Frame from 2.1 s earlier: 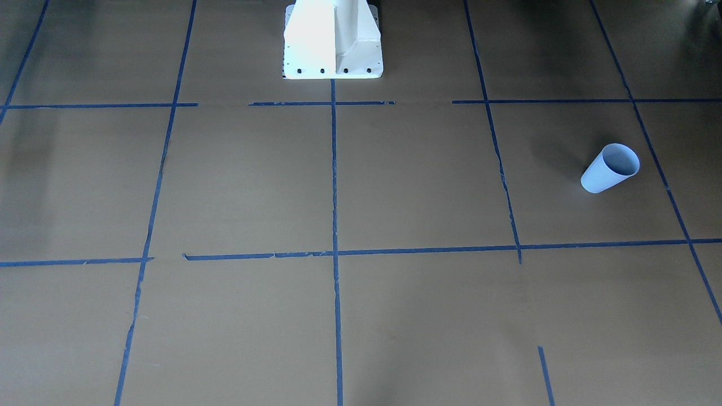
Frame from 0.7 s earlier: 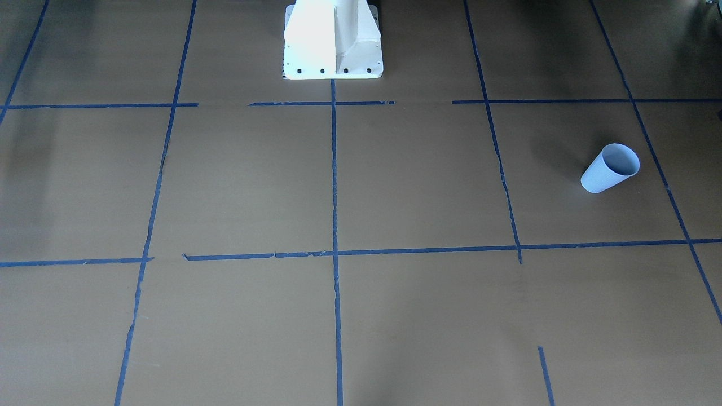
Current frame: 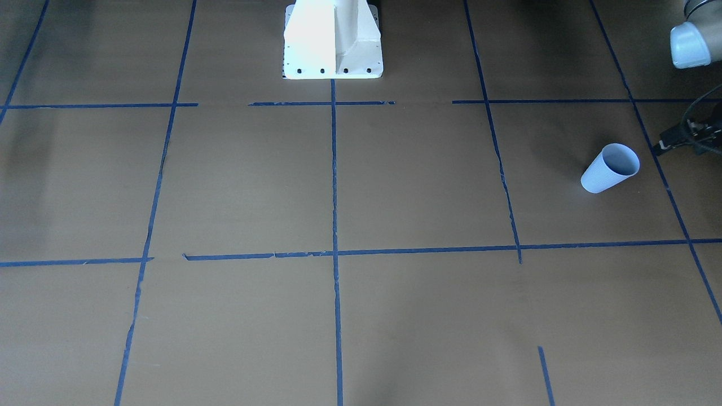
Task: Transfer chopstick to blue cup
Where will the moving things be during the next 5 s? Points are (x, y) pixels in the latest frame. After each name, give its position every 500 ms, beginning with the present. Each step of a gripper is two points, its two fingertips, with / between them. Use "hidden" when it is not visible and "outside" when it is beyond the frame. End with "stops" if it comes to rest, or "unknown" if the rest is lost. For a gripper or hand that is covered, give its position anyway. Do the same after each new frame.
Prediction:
blue cup: (610, 168) (608, 168) (606, 168) (587, 167) (476, 160) (393, 160) (342, 168) (331, 171) stops
robot's left gripper: (694, 151)/(656, 151) (666, 156)/(630, 157) (653, 160)/(620, 160) (620, 168)/(613, 168) (525, 161)/(523, 161) (389, 148)/(387, 148) (349, 159)/(347, 159) (347, 161)/(345, 161) (349, 160)/(347, 161) (364, 144)/(333, 150) (392, 127)/(352, 132)

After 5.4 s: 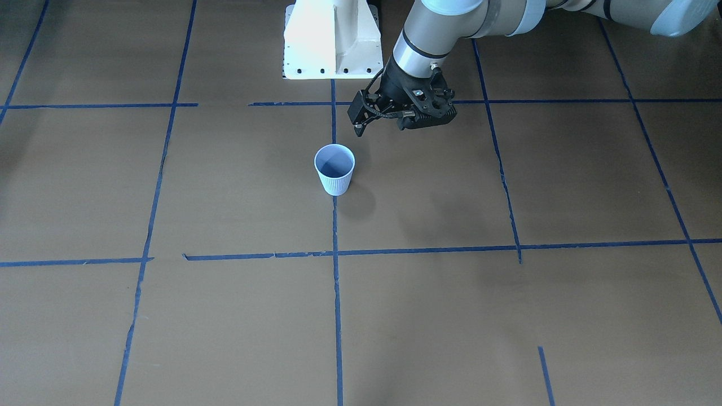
robot's right gripper: outside outside outside outside outside outside outside outside outside outside (12, 96)/(9, 98)

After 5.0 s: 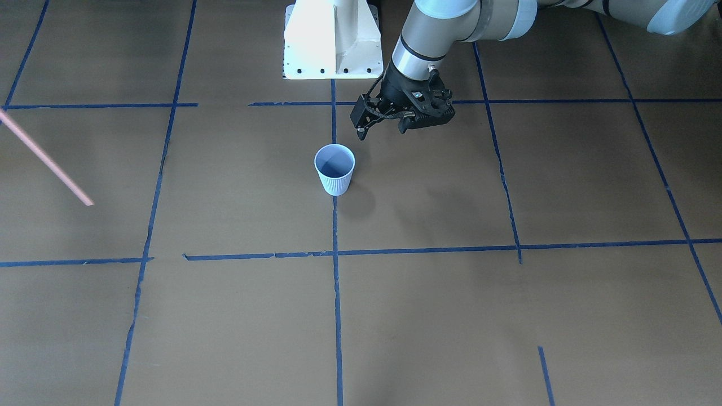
pink chopstick: (43, 156) (139, 139) (235, 123) (293, 120) (303, 134) (313, 148) (318, 157) (316, 153) stops
robot's left gripper: (399, 131)/(362, 137) (418, 139)/(382, 144) (437, 143)/(402, 149) (441, 141)/(407, 147) (440, 140)/(407, 146) (439, 137)/(406, 144) (440, 137)/(406, 143) (459, 140)/(425, 146) (531, 149)/(492, 146) (645, 149)/(602, 139) outside/(699, 121)
robot's right gripper: outside (172, 59)/(169, 60) (241, 54)/(237, 55) (276, 84)/(272, 85) (293, 101)/(289, 101) (307, 119)/(302, 120) (309, 129)/(281, 131) (201, 172)/(164, 169) (86, 199)/(44, 203) outside outside

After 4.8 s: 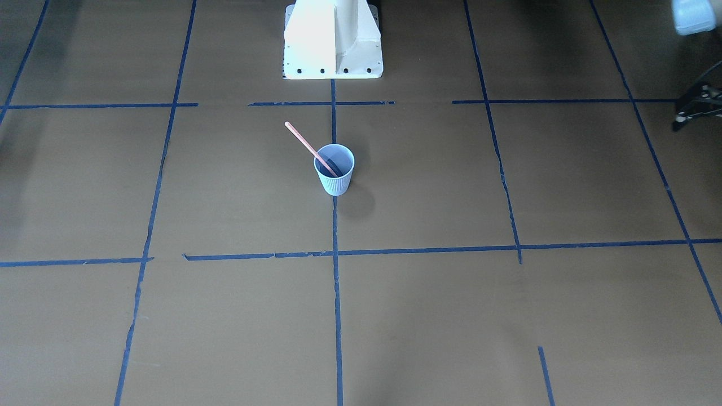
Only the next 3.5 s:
robot's left gripper: (721, 140)/(674, 129) outside outside outside outside outside outside outside

